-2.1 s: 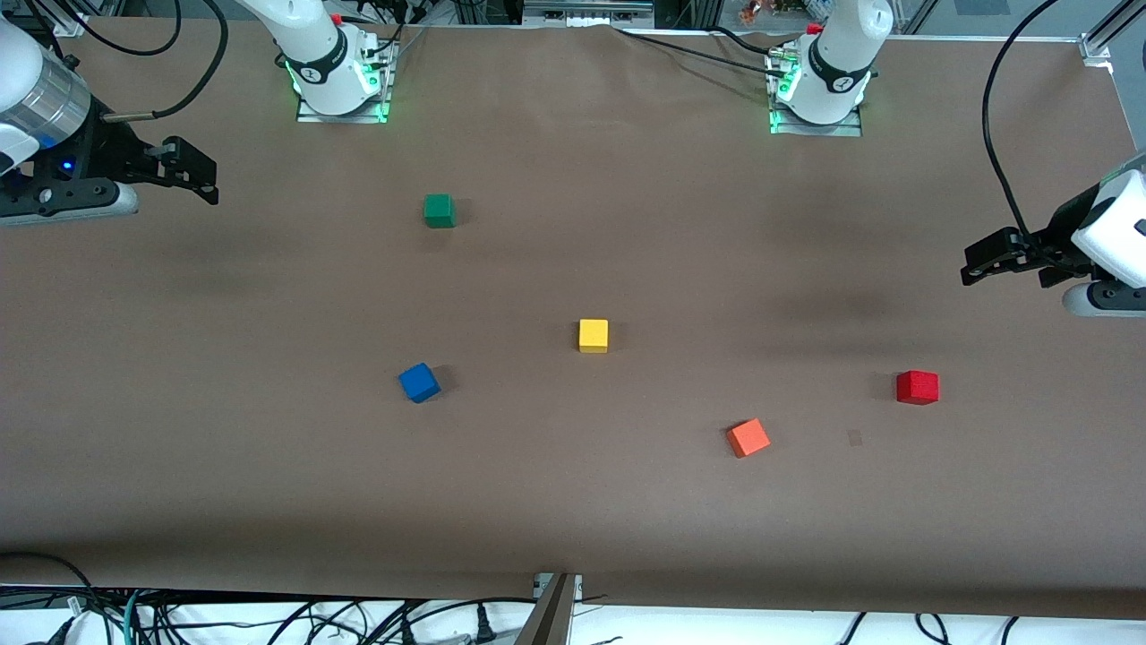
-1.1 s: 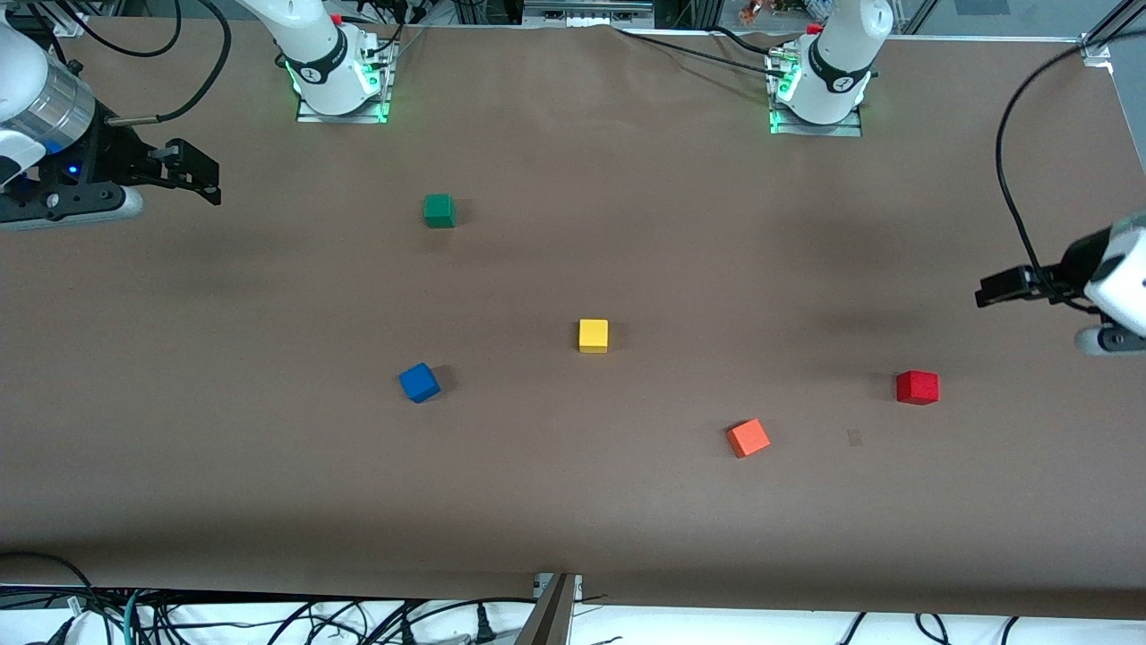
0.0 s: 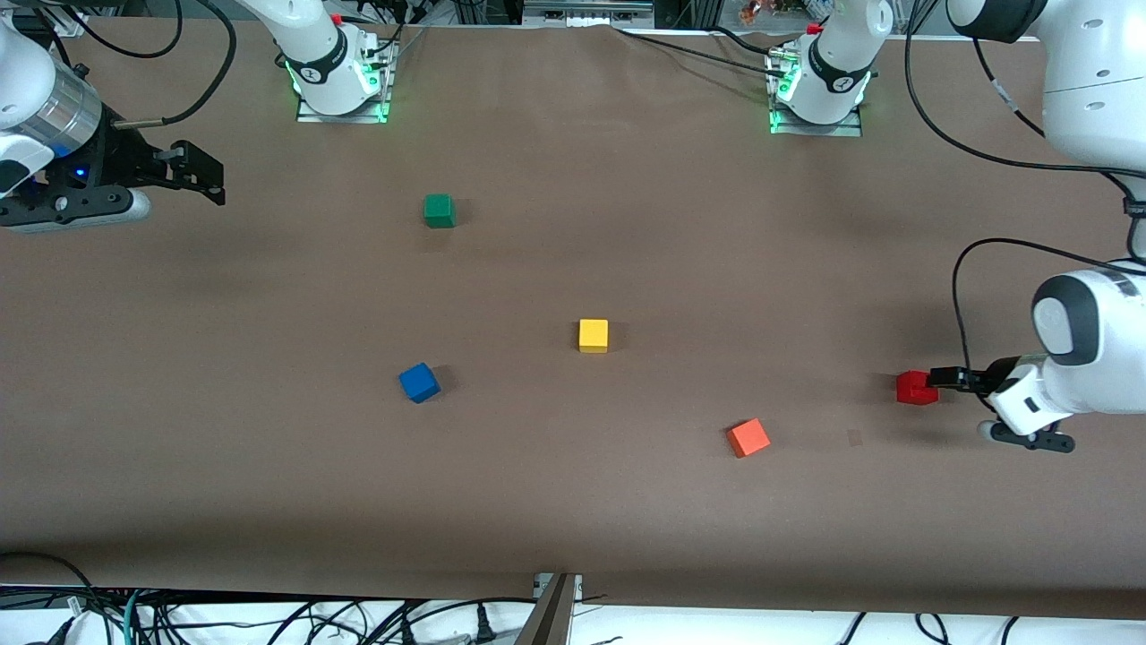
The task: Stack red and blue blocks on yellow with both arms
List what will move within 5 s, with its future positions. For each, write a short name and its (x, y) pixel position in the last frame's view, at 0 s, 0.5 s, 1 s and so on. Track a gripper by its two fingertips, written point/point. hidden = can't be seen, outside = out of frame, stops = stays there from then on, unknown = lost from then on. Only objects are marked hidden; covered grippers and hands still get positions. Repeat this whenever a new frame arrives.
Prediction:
red block: (917, 387) (917, 387) (917, 387) (891, 403) (722, 382) hidden (596, 330) (595, 329) (595, 328) hidden (595, 328)
robot's left gripper: (931, 383)/(979, 391) (905, 388)/(952, 398) (902, 386)/(932, 393) (875, 400)/(903, 406) (709, 379)/(739, 380) (608, 345)/(638, 345) (581, 330)/(610, 330) (579, 326)/(607, 327) (574, 336)/(617, 336) (615, 360)/(671, 355) (785, 385)/(852, 386)
robot's right gripper: (148, 208)/(220, 200) (151, 208)/(223, 199) (152, 208)/(223, 199) (153, 208)/(225, 199) (168, 216)/(238, 207) (217, 252)/(282, 241) (289, 312)/(347, 306) (342, 351)/(392, 362) (366, 380)/(407, 404) (384, 374)/(420, 402) (388, 367)/(423, 394)

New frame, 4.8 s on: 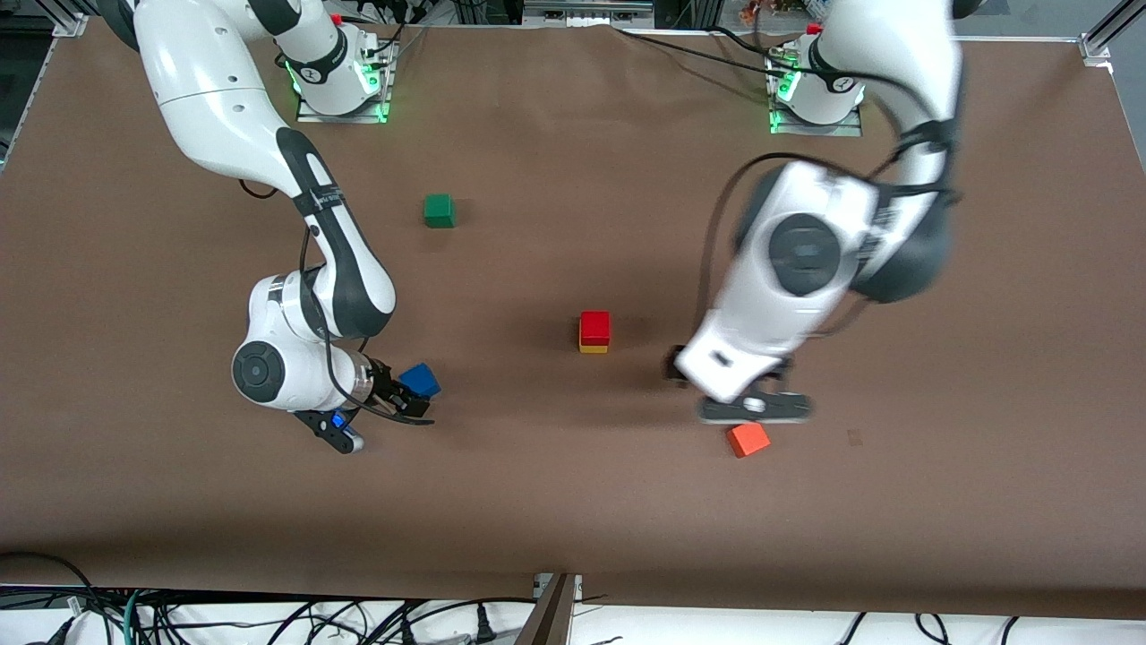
blue block: (419, 382) (438, 364) (457, 347) (476, 330) hidden hidden hidden hidden (593, 312) (593, 320) (593, 326)
robot's left gripper: (687, 381)/(750, 380) (878, 377)/(950, 377) (944, 361)/(1013, 355) (970, 334)/(1042, 327) (983, 293)/(1050, 284) (969, 286)/(1034, 279) (974, 289)/(1039, 282) (986, 290)/(1050, 282) stops
robot's right gripper: (386, 372)/(422, 399) (391, 368)/(422, 392) (401, 375)/(422, 390) (450, 334)/(480, 342) (524, 292)/(555, 294) (567, 279)/(598, 277) (564, 308)/(595, 304) (570, 314)/(600, 310) (573, 310)/(603, 309) (574, 318)/(603, 319) (573, 331)/(603, 333)

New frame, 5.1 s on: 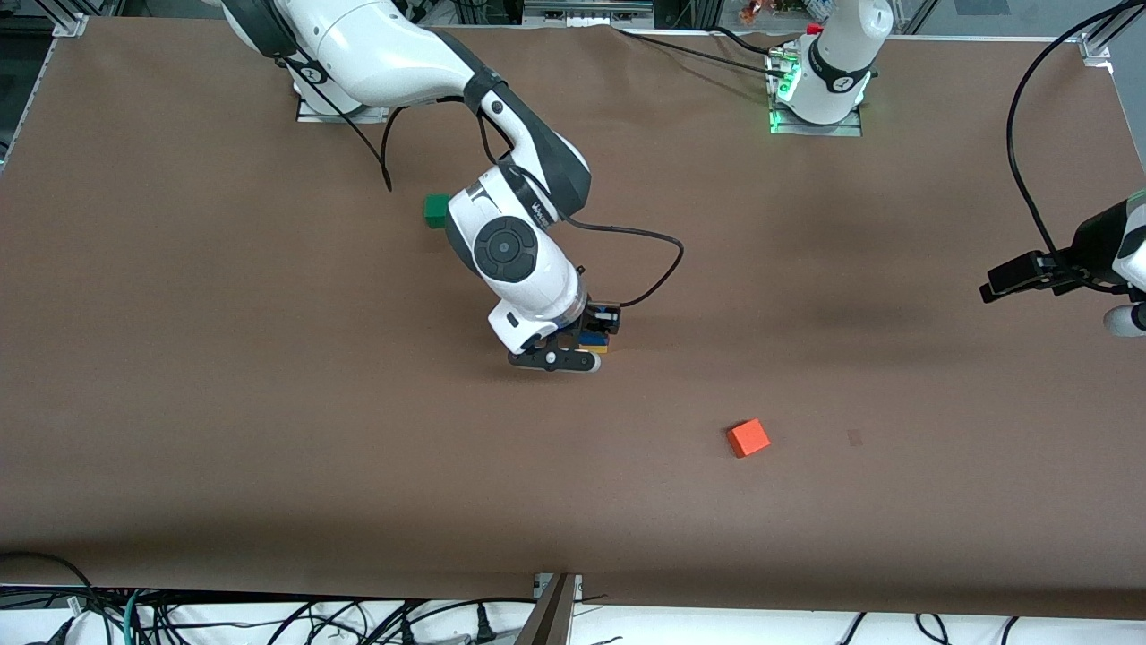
robot's right gripper: (573, 330)/(602, 332) (569, 324)/(598, 327) (570, 324)/(599, 327) (571, 324)/(600, 326) (572, 323)/(601, 326) (574, 323)/(603, 326) (568, 324)/(611, 328) (562, 322)/(613, 327) (510, 324)/(568, 332) (372, 328)/(432, 343) (297, 302)/(357, 321)

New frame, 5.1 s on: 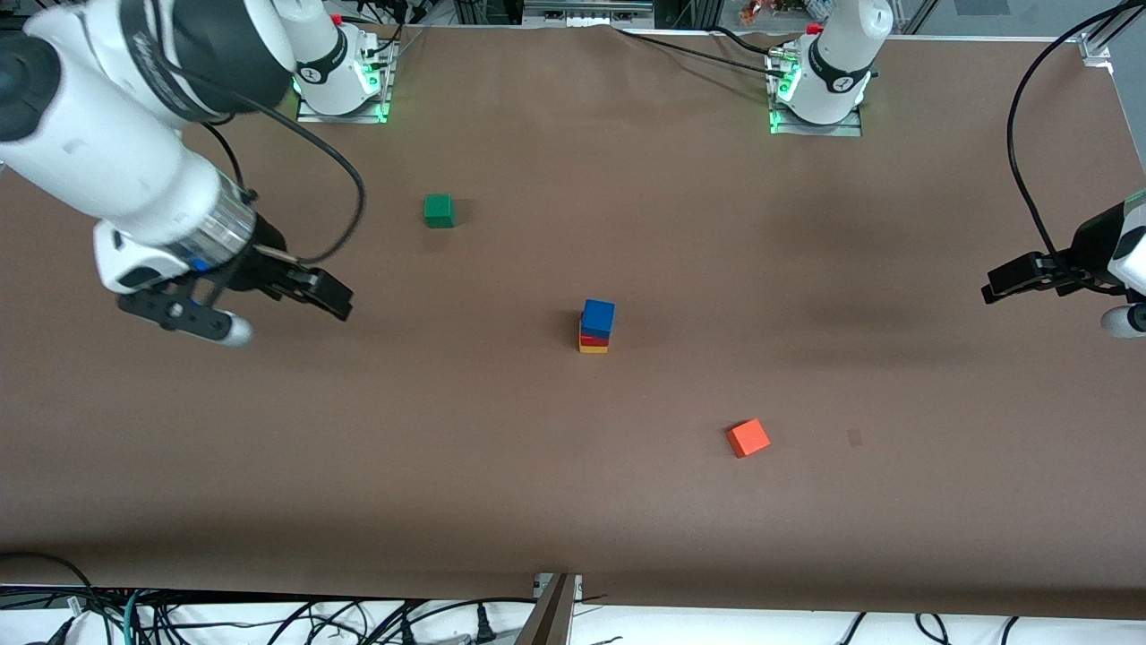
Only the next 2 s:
robot's right gripper: (281, 292)/(341, 311) (230, 256)/(289, 277) (190, 247)/(253, 261) (134, 189)/(203, 192) (145, 191)/(216, 193)

